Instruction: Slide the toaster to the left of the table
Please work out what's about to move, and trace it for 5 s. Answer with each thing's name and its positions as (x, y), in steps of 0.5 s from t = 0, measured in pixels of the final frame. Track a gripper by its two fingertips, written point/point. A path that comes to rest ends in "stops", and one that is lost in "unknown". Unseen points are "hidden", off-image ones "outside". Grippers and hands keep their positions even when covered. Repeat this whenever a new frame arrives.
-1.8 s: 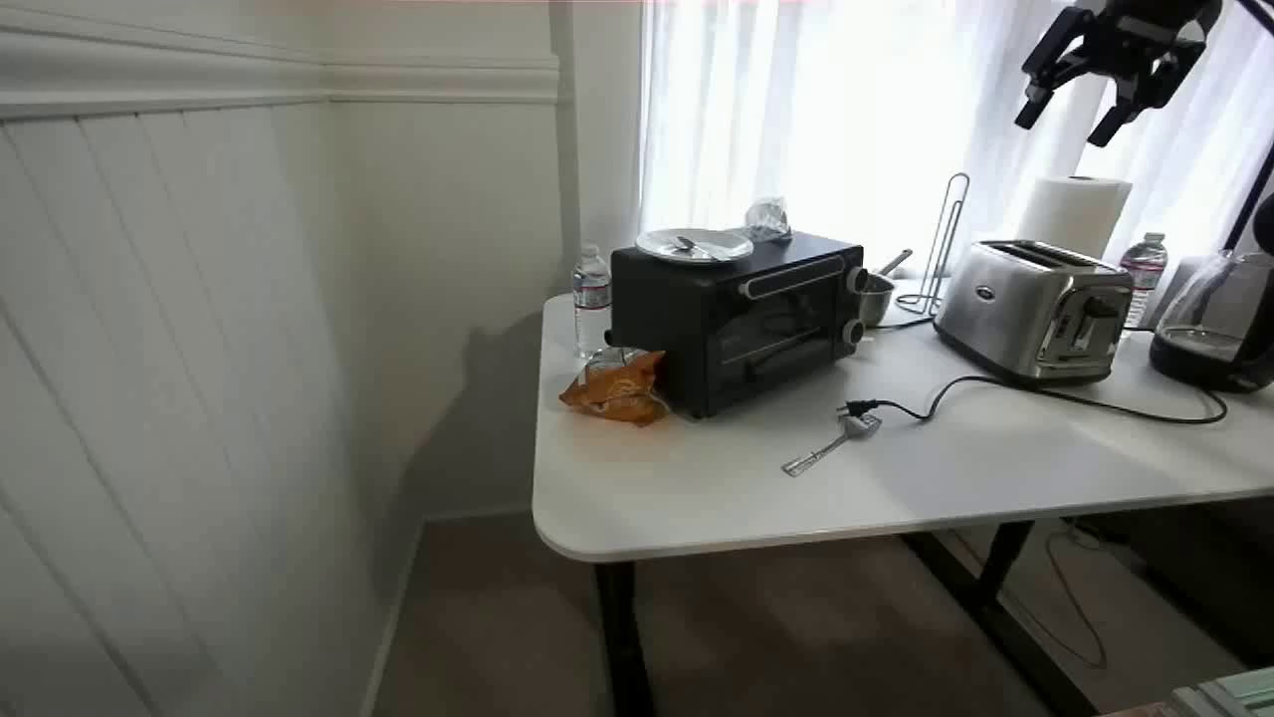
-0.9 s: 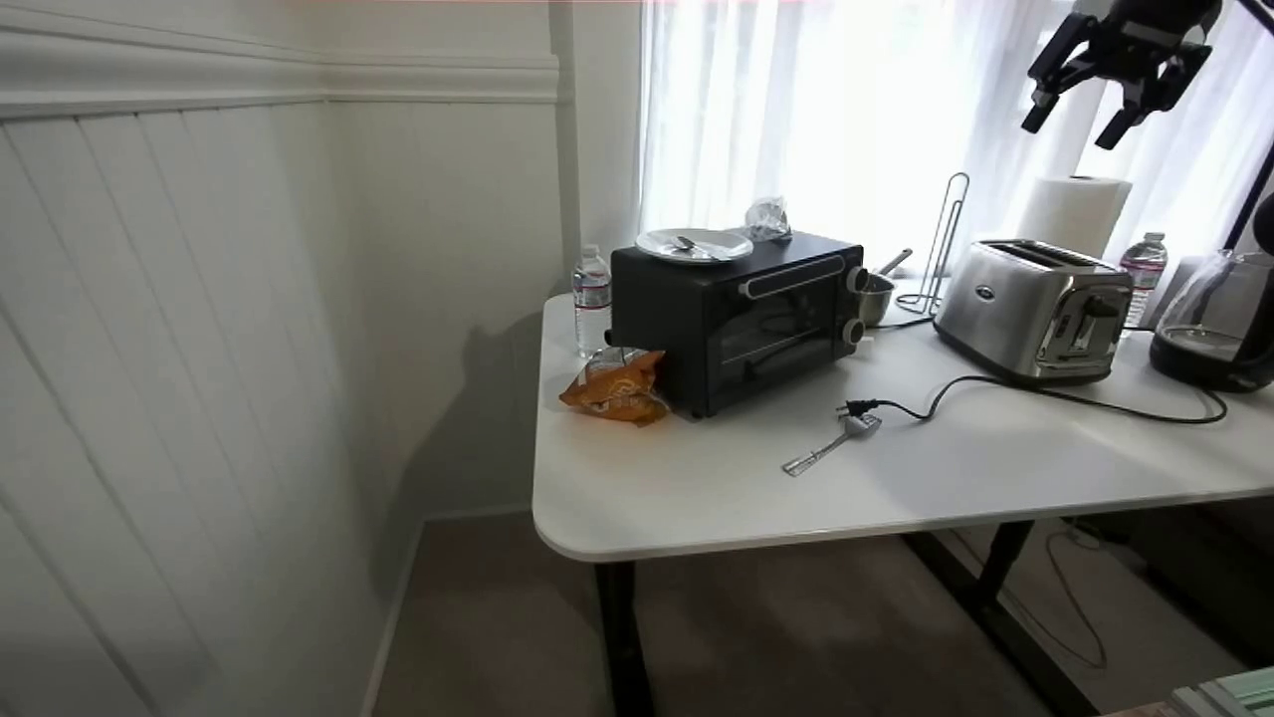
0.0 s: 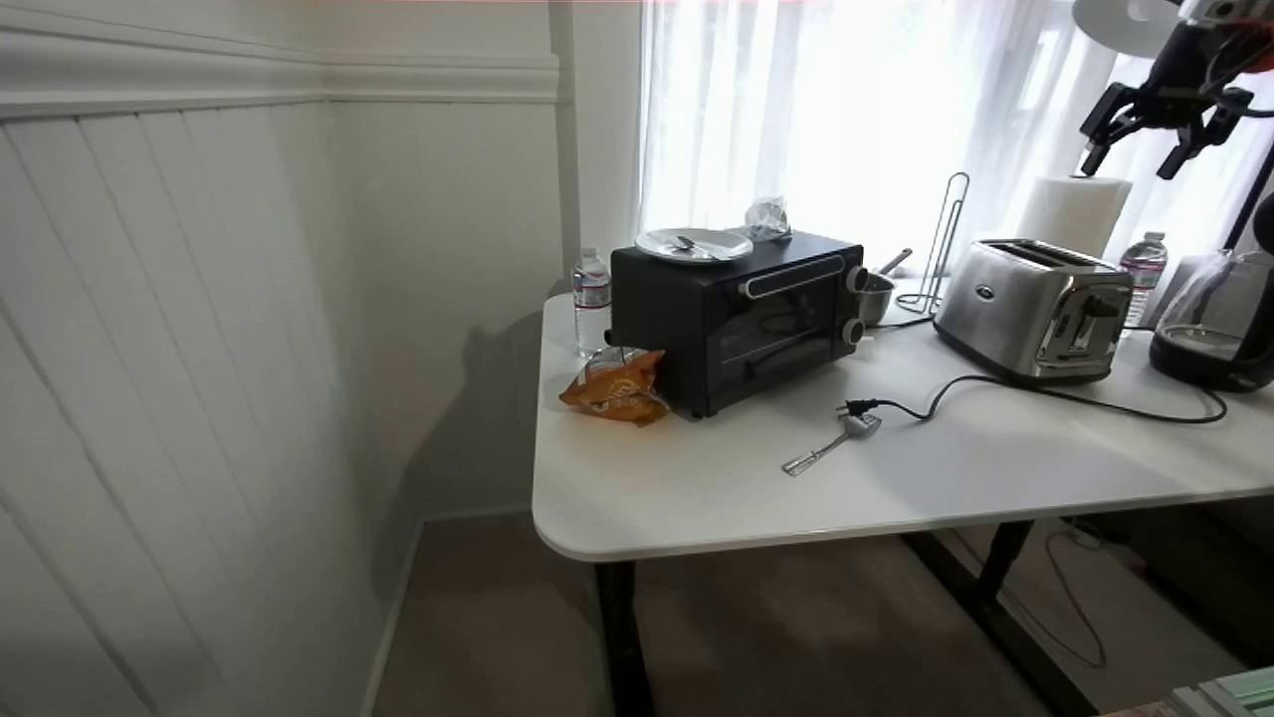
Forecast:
gripper: (1160, 179)/(1091, 175) (1150, 192)/(1088, 194) (1141, 211)/(1081, 213) (1141, 210)/(1081, 213) (1126, 223)/(1070, 228) (1113, 235)/(1063, 242) (1107, 251)/(1065, 256) (1097, 264)/(1066, 267) (1090, 268)/(1068, 270) stops

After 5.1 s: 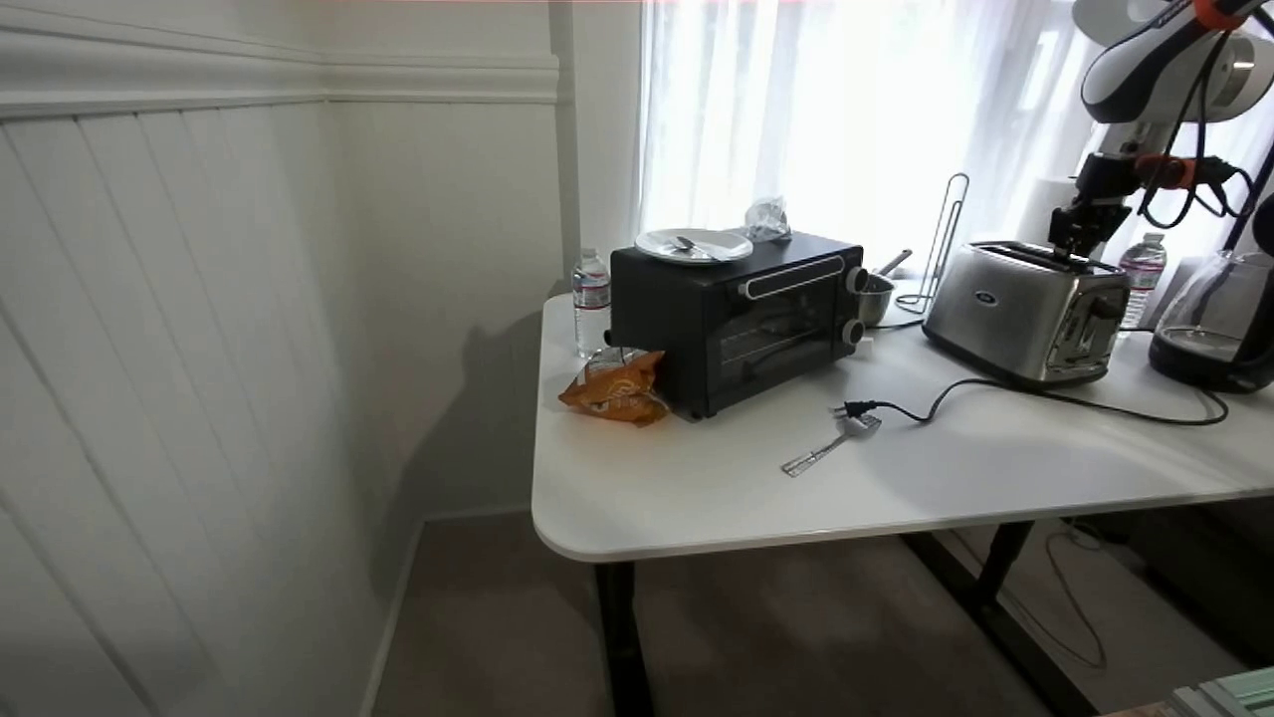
silver toaster: (1027, 313) (997, 315) (969, 313) (954, 310) stops
gripper: (1077, 267)/(1060, 270) (1039, 267)/(1026, 269) (1004, 267)/(991, 270) (995, 265)/(979, 267) (985, 262)/(969, 264) (976, 255)/(961, 259) (971, 251)/(957, 256) (967, 250)/(956, 255) (968, 231)/(948, 237) (1017, 215)/(986, 217) (1089, 205)/(1044, 193)

